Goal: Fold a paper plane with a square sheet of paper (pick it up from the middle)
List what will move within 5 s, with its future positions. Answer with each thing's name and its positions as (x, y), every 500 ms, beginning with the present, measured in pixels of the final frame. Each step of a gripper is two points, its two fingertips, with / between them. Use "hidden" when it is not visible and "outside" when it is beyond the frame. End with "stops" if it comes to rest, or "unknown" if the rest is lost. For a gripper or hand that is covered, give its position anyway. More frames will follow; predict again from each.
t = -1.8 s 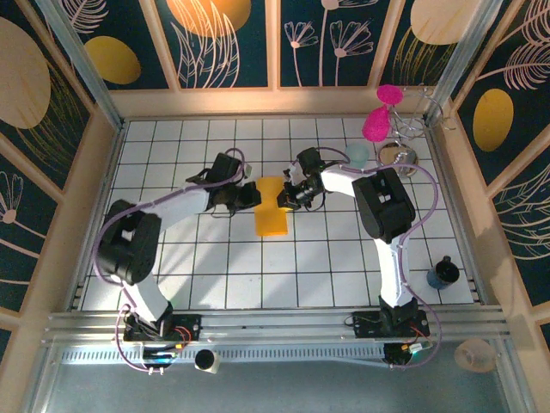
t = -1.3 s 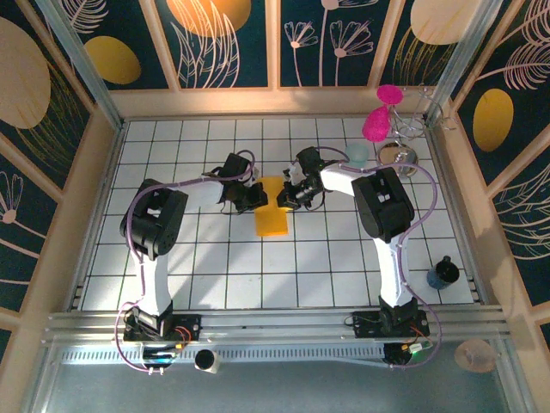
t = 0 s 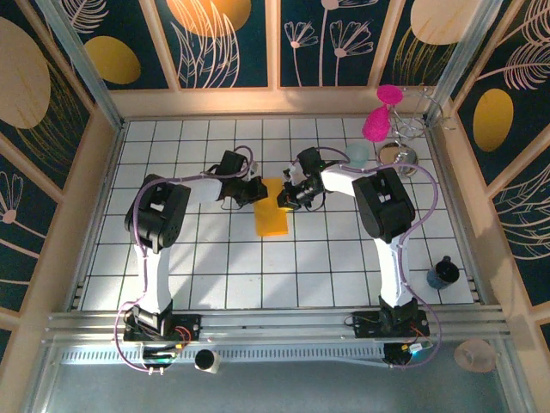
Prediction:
robot's left gripper: (266, 196)/(266, 195) (251, 183)/(252, 183) (263, 181)/(264, 181) (257, 184)/(257, 184) (230, 170)/(230, 170) (259, 184)/(259, 184) (260, 190)/(261, 189) (260, 194)/(260, 194) (258, 198)/(259, 198) stops
robot's right gripper: (279, 209)/(279, 209) (279, 209)/(279, 209) (279, 209)/(279, 209) (279, 209)/(279, 209) (281, 204)/(281, 204) (282, 200)/(283, 200) (281, 205)/(282, 205) (262, 210)/(262, 210) (259, 212)/(259, 212) stops

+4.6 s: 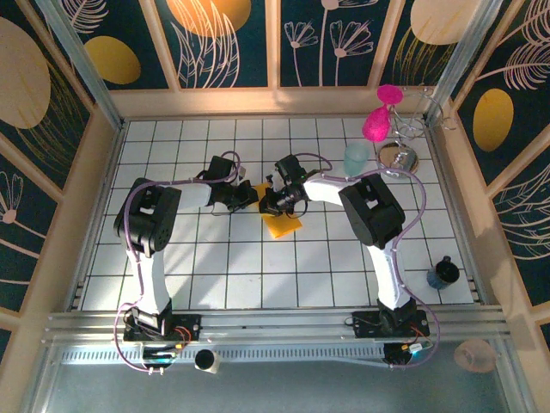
robot's left gripper: (257, 201)/(258, 200) (257, 201)/(257, 201) (257, 201)/(257, 200) (256, 192)/(259, 190) (257, 198)/(264, 192) (262, 214)/(269, 209) (264, 223)/(271, 218) (262, 227)/(269, 222) stops
robot's right gripper: (259, 213)/(260, 213) (262, 216)/(262, 216) (271, 238)/(271, 238) (274, 214)/(277, 215) (287, 209)/(292, 211) (286, 211)/(292, 215) (290, 212)/(298, 217) (291, 231)/(299, 234) (289, 235)/(297, 238) stops

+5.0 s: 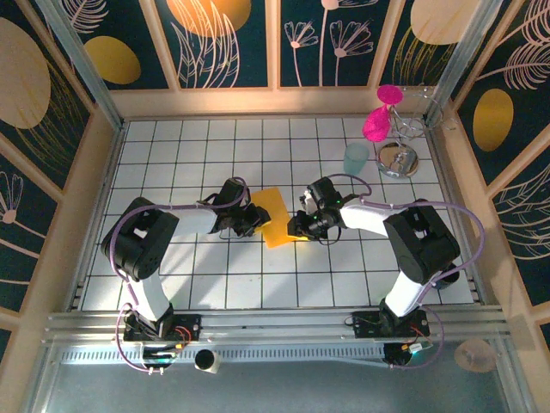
robot's left gripper: (263, 227)/(269, 222) (263, 227)/(269, 222) (263, 212)/(270, 207) (258, 207)/(263, 203) (258, 210)/(261, 208) (258, 210)/(261, 208) (258, 210)/(261, 208) (252, 203)/(255, 201) stops
robot's right gripper: (288, 234)/(295, 236) (289, 231)/(293, 233) (291, 231)/(291, 232) (288, 229)/(288, 229) (274, 221)/(275, 222) (264, 217)/(264, 217) stops

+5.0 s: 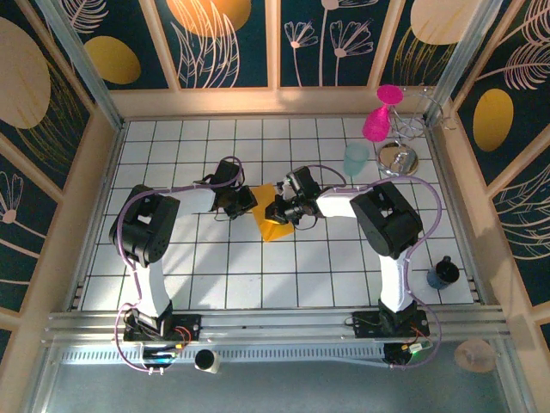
robot's left gripper: (252, 207)/(254, 205) (252, 207)/(254, 205) (252, 207)/(254, 205) (252, 207)/(254, 205) (252, 207)/(254, 205) (254, 197)/(257, 194) (244, 189)/(248, 187) (260, 207)/(260, 207) (260, 214)/(261, 213) stops
robot's right gripper: (264, 218)/(264, 218) (264, 218)/(265, 218) (264, 217)/(265, 218) (264, 218)/(265, 218) (265, 218)/(265, 218) (261, 215)/(266, 218) (259, 214)/(266, 218) (265, 218)/(265, 218) (265, 218)/(265, 218) (266, 215)/(266, 215) (272, 205)/(272, 205)

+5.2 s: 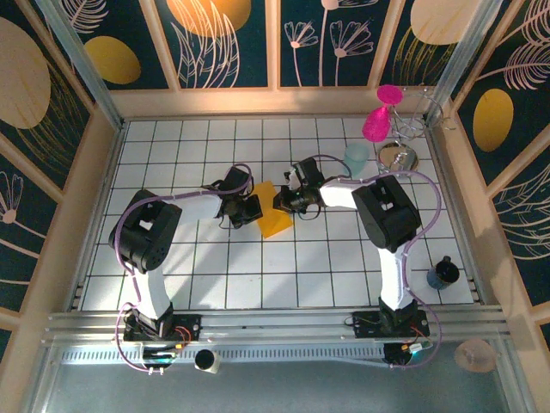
robot's left gripper: (257, 216)/(258, 216) (258, 216)/(258, 216) (258, 215)/(258, 215) (262, 204)/(262, 204) (271, 220)/(271, 220) (268, 225)/(268, 225) (267, 227)/(268, 227) (265, 229)/(265, 229) (250, 238)/(251, 238) (272, 217)/(272, 217) (270, 224)/(271, 224)
robot's right gripper: (274, 207)/(274, 207) (280, 197)/(280, 197) (271, 207)/(271, 207) stops

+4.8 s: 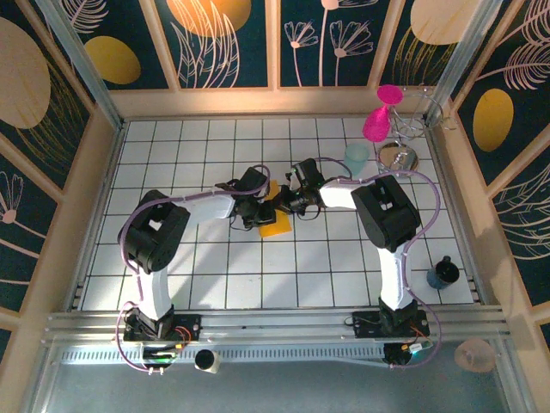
robot's left gripper: (272, 221)/(273, 221) (266, 229)/(266, 229) (255, 235)/(255, 235) (262, 228)/(262, 228) (261, 230)/(261, 229) (261, 229)/(261, 229) (261, 228)/(262, 228) (266, 206)/(271, 204) (261, 210)/(266, 207) stops
robot's right gripper: (272, 208)/(273, 208) (272, 209)/(272, 209) (272, 209)/(273, 209) (272, 208)/(272, 208) (269, 204)/(269, 204) (267, 215)/(268, 215) (290, 191)/(291, 192) (280, 202)/(285, 206) (278, 206)/(284, 210) stops

